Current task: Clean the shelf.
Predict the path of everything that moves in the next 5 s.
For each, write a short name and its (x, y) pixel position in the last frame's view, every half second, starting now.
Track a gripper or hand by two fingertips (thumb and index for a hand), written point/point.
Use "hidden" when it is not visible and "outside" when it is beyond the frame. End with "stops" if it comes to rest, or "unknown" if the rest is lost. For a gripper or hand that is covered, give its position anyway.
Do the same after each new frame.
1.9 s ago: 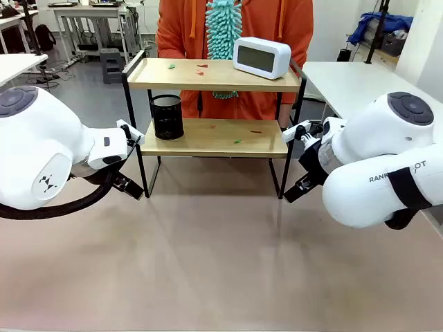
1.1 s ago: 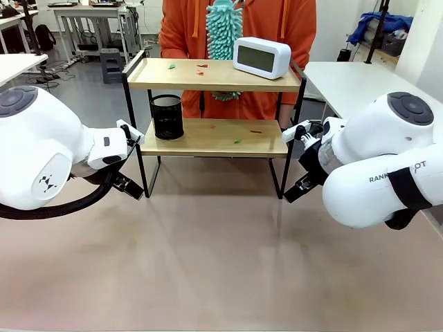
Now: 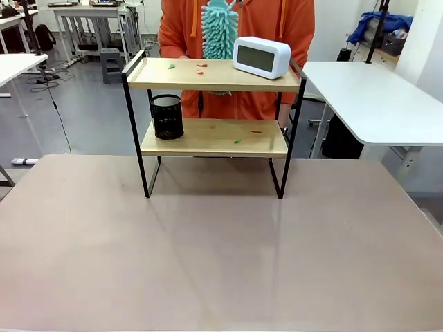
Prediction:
turquoise microfiber duster: (219, 39) (211, 33) (153, 48) (96, 64) (91, 71) (89, 68) (91, 69) (93, 69) (92, 68) (90, 68) (89, 68)
hand on the left: (215, 71)/(224, 83) (206, 64)/(216, 75) (169, 53)/(169, 68) (131, 43)/(122, 61) (125, 47)/(116, 66) stops
robot's left gripper: outside outside outside outside outside outside (41, 55)/(38, 88) (68, 63)/(67, 98) (70, 69)/(69, 93) (73, 72)/(72, 90) (74, 78)/(74, 83)

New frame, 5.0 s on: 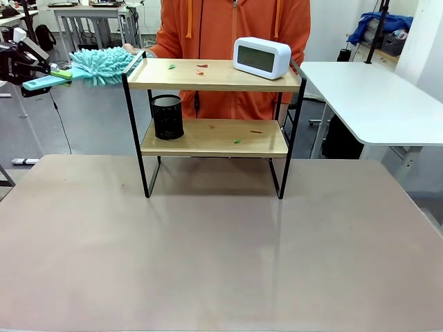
turquoise microfiber duster: (89, 68) (78, 63) (24, 84) (24, 101) (24, 114) (24, 113) (24, 114) (30, 157) (67, 176) (90, 168) (107, 155)
black mesh pen holder: (167, 117) (167, 117) (167, 117) (167, 117) (167, 117) (169, 114) (188, 75) (203, 35) (200, 32) (208, 29) (219, 24)
hand on the left: (123, 46)/(114, 65) (116, 68)/(111, 83) outside outside (176, 105)/(156, 112) (188, 108)/(155, 108) (182, 68)/(182, 76) (201, 24)/(200, 30) (201, 19)/(195, 24) (209, 17)/(203, 21) (220, 12)/(215, 17)
robot's left gripper: (74, 78)/(74, 83) (57, 72)/(58, 77) outside outside outside outside outside outside outside (54, 196)/(53, 196) (57, 189)/(54, 189)

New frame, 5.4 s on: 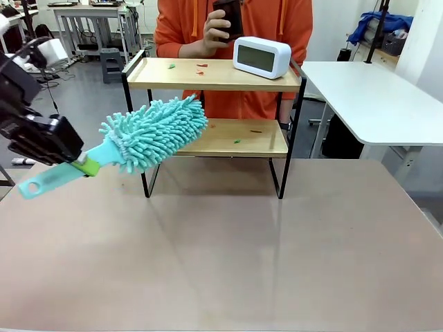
turquoise microfiber duster: (121, 145) (148, 140) (168, 138) (189, 139) (209, 140) (230, 140) (223, 162) (193, 179) (180, 185) (145, 168) (96, 167)
green paper scrap: (237, 141) (237, 141) (237, 141) hidden hidden hidden (255, 207) stops
thin red paper scrap: (256, 131) (256, 131) (256, 131) (259, 132) (263, 133) (266, 134) (287, 172) (291, 192) stops
hand on the left: (230, 9)/(225, 13) (231, 2)/(228, 3) (230, 1)/(226, 2) (232, 2)/(227, 3) (233, 3)/(229, 4) (235, 3)/(230, 6) (235, 3)/(230, 6) (235, 3)/(231, 5) (235, 4)/(230, 6) (234, 6)/(229, 8) (232, 6)/(228, 9)
robot's left gripper: (100, 173)/(95, 174) (132, 168)/(127, 169) (156, 167)/(151, 168) (174, 165)/(169, 166) (198, 165)/(194, 165) (218, 167)/(214, 167) (211, 186)/(207, 184) (155, 209)/(151, 207) (154, 210)/(150, 208) (106, 207)/(104, 205) (6, 185)/(5, 185)

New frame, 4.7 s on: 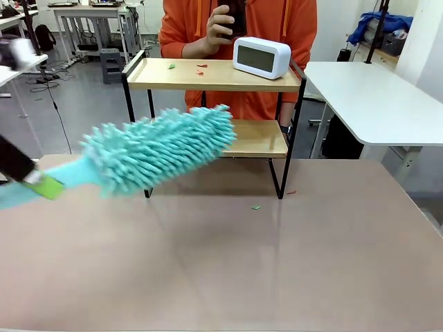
turquoise microfiber duster: (121, 157) (80, 173) (78, 168) (111, 161) (166, 152) (193, 144) (213, 136) (237, 142) (241, 153) (224, 156) (193, 174)
orange-red paper scrap: hidden hidden hidden hidden hidden hidden (264, 147) hidden hidden hidden (260, 207)
hand on the left: (233, 6)/(229, 9) (232, 6)/(227, 9) (229, 11)/(225, 15) (229, 13)/(224, 17) (230, 13)/(225, 17) stops
robot's left gripper: (56, 194)/(54, 193) outside outside (37, 197)/(35, 197) (144, 173)/(141, 173) (153, 172)/(150, 172) (190, 161)/(186, 160) (214, 166)/(210, 165) (215, 175)/(212, 174) (199, 176)/(196, 174) (152, 205)/(149, 203)

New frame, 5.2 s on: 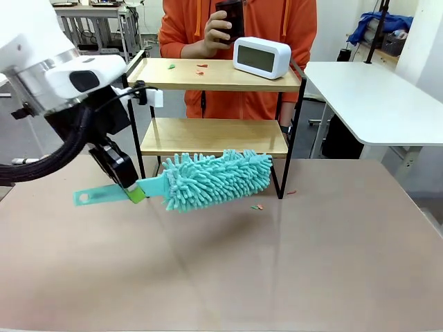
turquoise microfiber duster: (179, 183) (144, 167) (52, 142) (12, 101) (16, 102) (10, 94) (10, 95) (9, 92) (14, 61) (39, 13) (111, 44)
black mesh pen holder: (230, 21) (230, 21) (229, 22) (221, 36) (198, 89) (176, 113) stops
white digital clock: (262, 58) (262, 58) (262, 58) (262, 58) (262, 58) (262, 58) (262, 58) (251, 44) (235, 25) (221, 14) (217, 15)
hand on the left: (231, 10)/(226, 14) (231, 10)/(226, 14) (230, 11)/(225, 15) (223, 26)/(217, 31) (204, 80)/(187, 86) (190, 101)/(155, 111) (264, 37)/(243, 22) (242, 34)/(246, 45) (223, 28)/(238, 38) (210, 19)/(229, 22) (207, 19)/(226, 22)
robot's left gripper: (141, 202)/(139, 200) (102, 189)/(100, 187) outside outside outside outside outside outside outside (36, 22)/(31, 27) (108, 68)/(103, 70)

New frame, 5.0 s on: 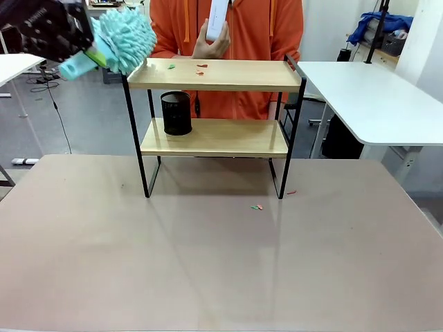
turquoise microfiber duster: (111, 44) (136, 61) (156, 70) (169, 91) (144, 89) (98, 71) (21, 50) (21, 113) (22, 115) (29, 89) (38, 47)
white digital clock: (217, 15) (230, 13) (241, 10) (246, 9) (247, 9) (247, 8) (247, 9) (251, 30) (255, 47) (258, 57) (258, 57)
green paper scrap: (172, 66) (179, 68) (190, 69) (224, 190) (225, 198) (226, 205) stops
red paper scrap: (202, 66) (202, 66) (219, 71) hidden hidden (253, 250) stops
orange-red paper scrap: (200, 73) (200, 73) (213, 83) (226, 171) (223, 209) stops
hand on the left: (207, 19)/(226, 22) (218, 17)/(237, 22) (229, 12)/(248, 19) (234, 10)/(253, 18) (235, 9)/(254, 18) (236, 8)/(254, 16) (235, 5)/(248, 12) (240, 16)/(235, 15) (248, 24)/(239, 11) (252, 30)/(242, 9) outside
robot's left gripper: (108, 68)/(103, 70) (129, 83)/(124, 85) (143, 90)/(139, 91) (125, 113)/(124, 114) (71, 119)/(74, 120) outside outside outside outside outside outside

